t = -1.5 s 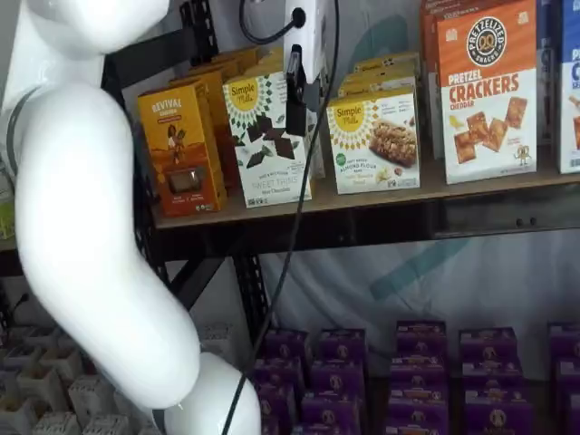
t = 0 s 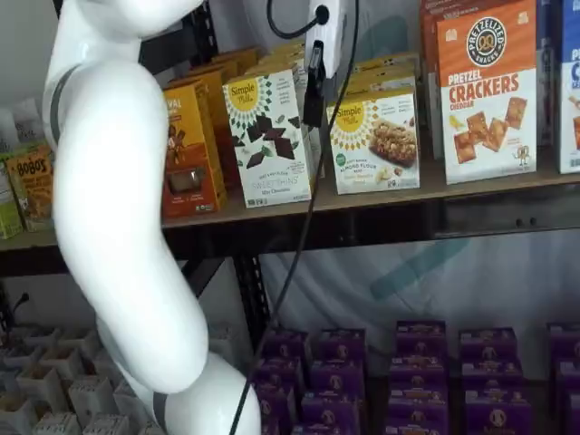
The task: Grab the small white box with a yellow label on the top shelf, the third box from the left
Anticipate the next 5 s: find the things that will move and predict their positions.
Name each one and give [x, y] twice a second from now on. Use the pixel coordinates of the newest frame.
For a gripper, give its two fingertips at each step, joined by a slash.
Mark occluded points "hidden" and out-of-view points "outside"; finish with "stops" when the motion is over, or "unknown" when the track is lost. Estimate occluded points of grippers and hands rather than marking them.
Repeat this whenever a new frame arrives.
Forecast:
gripper: [313, 123]/[325, 99] [320, 122]/[332, 97] [322, 115]/[335, 85] [331, 117]/[341, 85] [343, 115]/[351, 89] [355, 122]/[361, 101] [354, 130]/[361, 113] [351, 133]/[358, 117] [352, 134]/[357, 121] stops

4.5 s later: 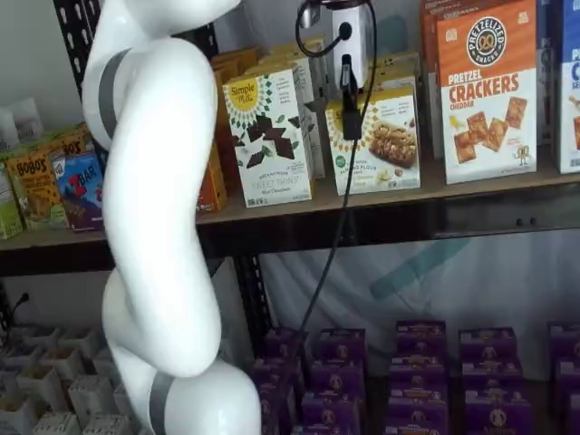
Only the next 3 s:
white and yellow almond flour bar box: [373, 142] [373, 142] [373, 144] [368, 144] [343, 154] [318, 174] [303, 186]
gripper: [353, 135]/[358, 122] [355, 134]/[359, 124] [357, 133]/[359, 126] [352, 131]/[355, 125] [327, 140]/[330, 133] [298, 158]/[303, 151] [279, 176]/[285, 169]

